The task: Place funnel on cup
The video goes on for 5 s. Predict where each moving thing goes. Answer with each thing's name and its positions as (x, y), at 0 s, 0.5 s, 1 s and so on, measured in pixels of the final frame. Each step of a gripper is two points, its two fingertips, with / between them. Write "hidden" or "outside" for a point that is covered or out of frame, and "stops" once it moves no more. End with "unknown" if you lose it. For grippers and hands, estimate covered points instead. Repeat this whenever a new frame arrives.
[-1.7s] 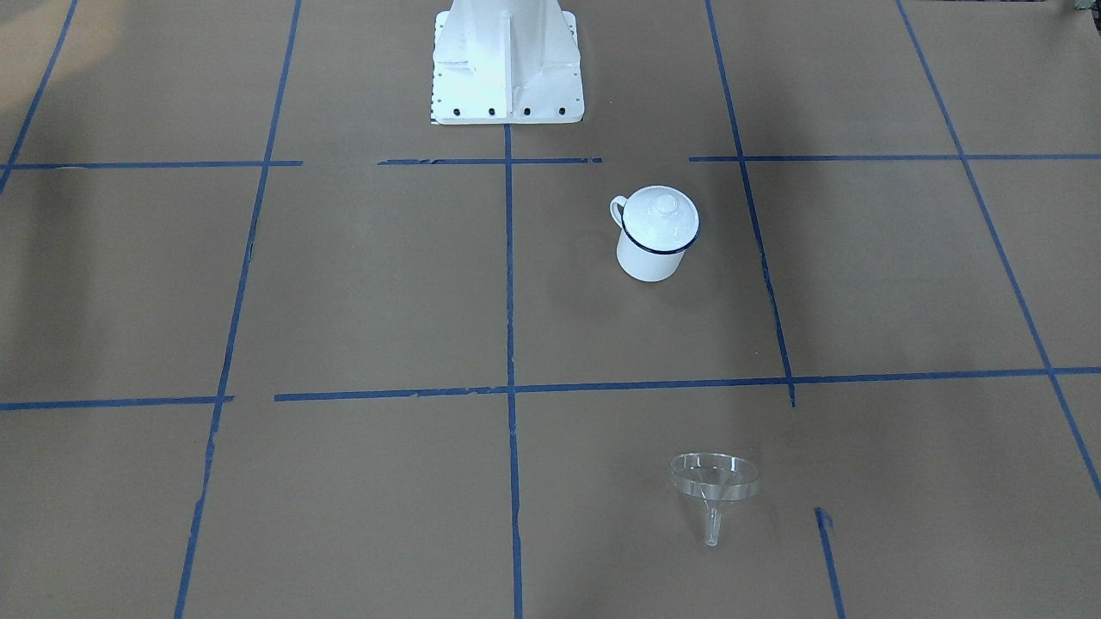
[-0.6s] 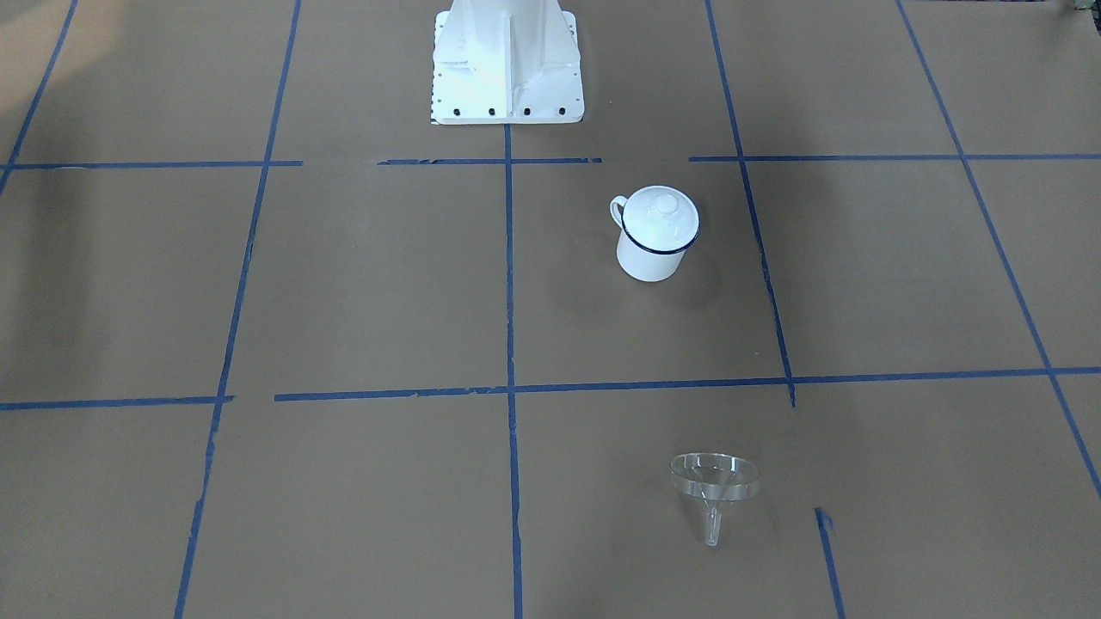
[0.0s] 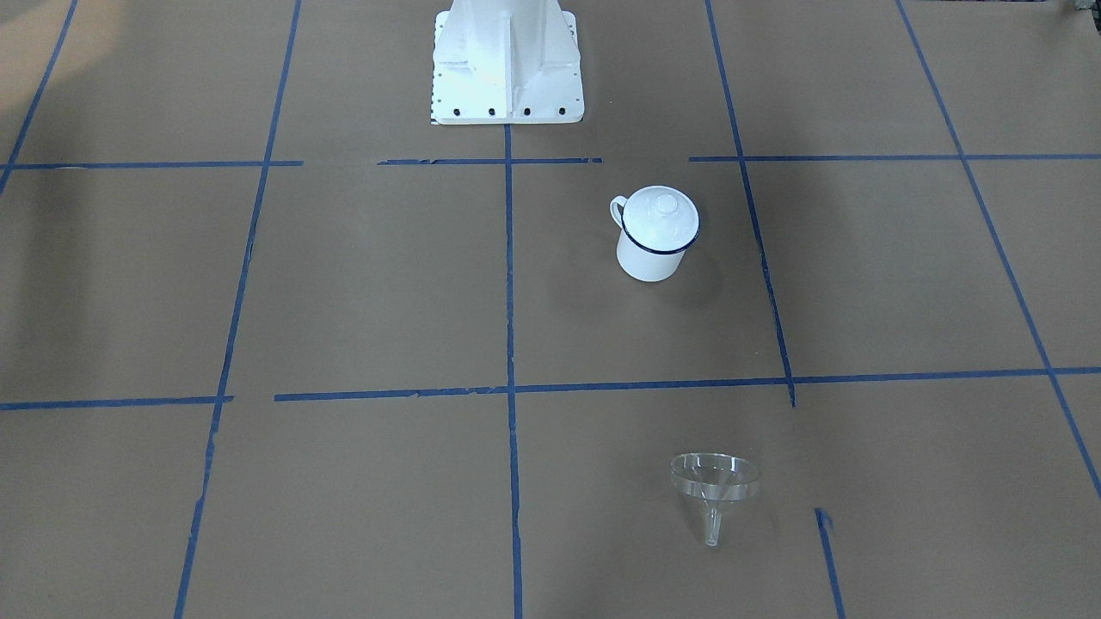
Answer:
white round lid: (661, 217) (661, 217) (661, 217) (661, 217) (661, 217) (661, 217) (661, 217) (667, 211) (684, 195) (733, 175) (773, 172)
robot's left gripper: outside outside/(1065, 212) (908, 241)/(842, 239) (762, 203)/(701, 211) (713, 199)/(655, 212) (697, 204)/(644, 214) (691, 202)/(639, 212) (682, 204)/(643, 211) (675, 198)/(653, 202) (753, 156)/(727, 157) (808, 157)/(784, 156)

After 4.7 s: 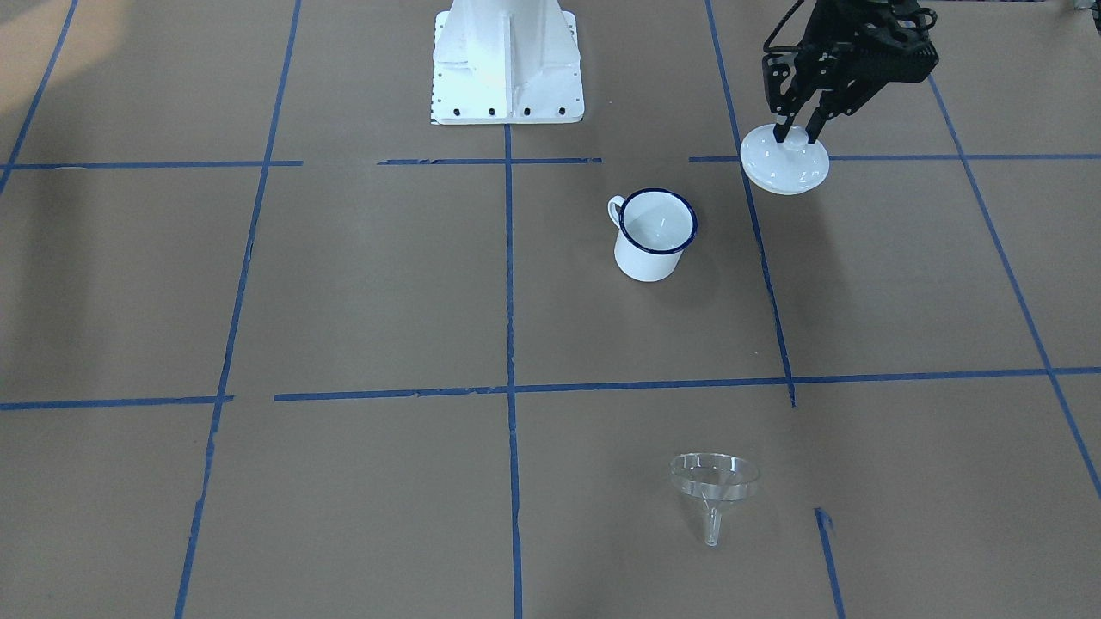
white round lid: (784, 160) (763, 184) (741, 209) (727, 224) (726, 225) (726, 225) (726, 225) (726, 225) (726, 225) (726, 225) hidden
robot's left gripper: (803, 144)/(777, 143) (778, 182)/(756, 182) (743, 209)/(723, 210) (741, 213)/(721, 214) (743, 213)/(719, 214) (766, 207)/(713, 209) (798, 231)/(745, 239) (756, 306)/(724, 335) (718, 422)/(719, 471) (720, 461)/(725, 510) (715, 480)/(719, 515)

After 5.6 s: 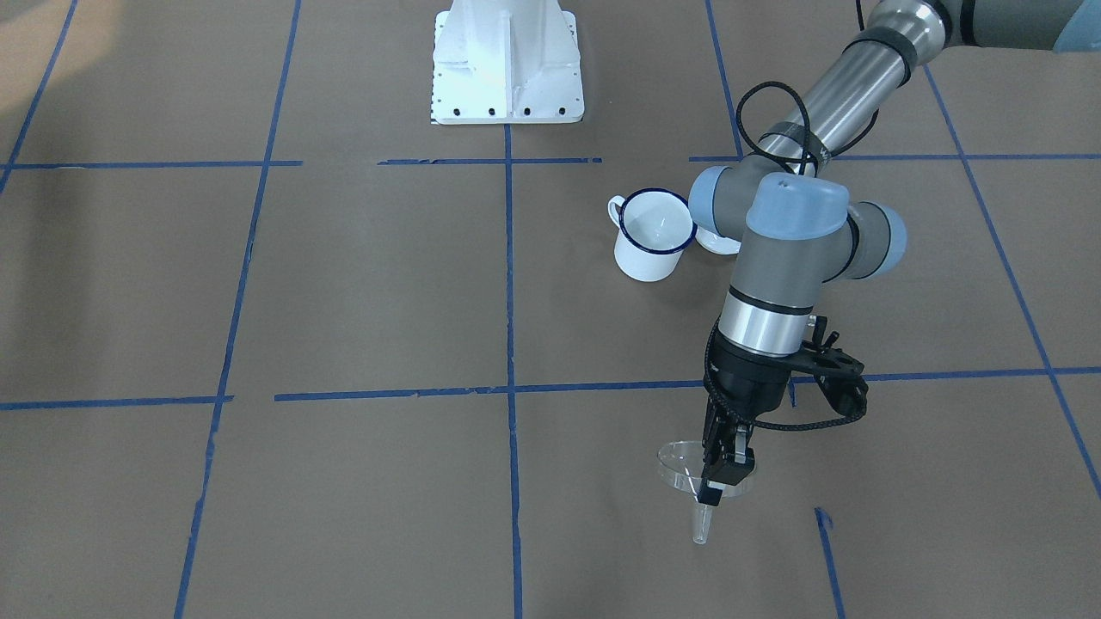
clear funnel: (704, 480) (711, 364) (709, 270) (683, 231) (658, 192) (659, 202) (661, 212) stops
robot's left gripper: (708, 499)/(708, 503) (679, 414)/(678, 417) (696, 257)/(693, 260) (649, 183)/(645, 186) (626, 194)/(622, 196) (622, 214)/(619, 216) (632, 218)/(628, 219) (633, 220)/(629, 221) (637, 229)/(634, 231) (642, 231)/(624, 239) (662, 215)/(608, 236)

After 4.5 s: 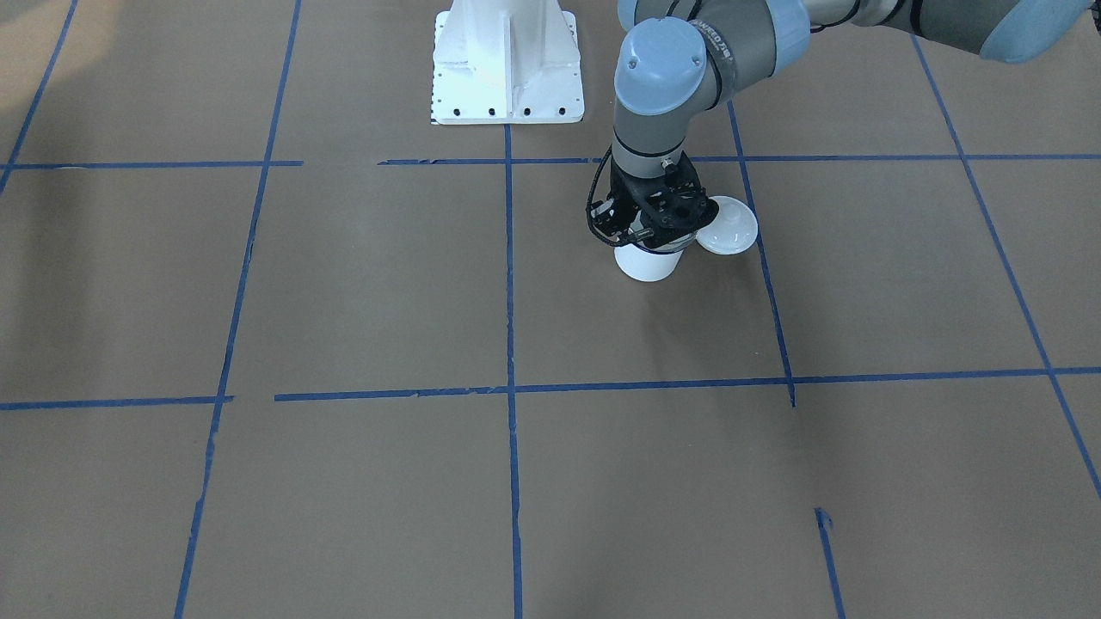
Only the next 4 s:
robot's left gripper: (642, 231)/(624, 239) (659, 217)/(609, 237) (780, 222)/(711, 226) (1057, 228)/(977, 217) outside outside stops

